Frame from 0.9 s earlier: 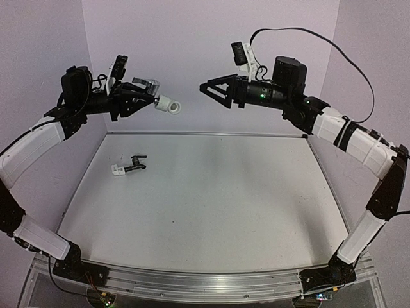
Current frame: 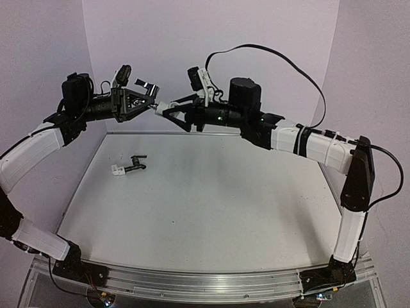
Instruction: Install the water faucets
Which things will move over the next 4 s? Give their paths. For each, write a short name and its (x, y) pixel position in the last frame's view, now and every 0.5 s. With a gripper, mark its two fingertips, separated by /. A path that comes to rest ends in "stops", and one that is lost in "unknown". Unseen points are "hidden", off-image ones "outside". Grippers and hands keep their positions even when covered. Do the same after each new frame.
chrome faucet: (145, 96) (144, 95) (147, 104) (136, 140) (128, 167) (126, 185) (126, 195) (124, 199) (123, 200)
white elbow pipe fitting: (168, 110) (166, 110) (169, 119) (155, 149) (147, 173) (144, 189) (143, 195) (140, 197) (139, 198)
left gripper: (154, 99)/(153, 103) (152, 99)/(152, 103) (156, 109)/(155, 113) (144, 141)/(143, 146) (137, 166)/(136, 171) (135, 183)/(134, 188) (135, 186)/(133, 198) (131, 184)/(127, 204) (127, 184)/(122, 207)
right gripper: (170, 103)/(163, 114) (163, 102)/(162, 107) (176, 107)/(176, 110) (216, 104)/(216, 107) (229, 112)/(228, 115) (229, 122)/(228, 125) stops

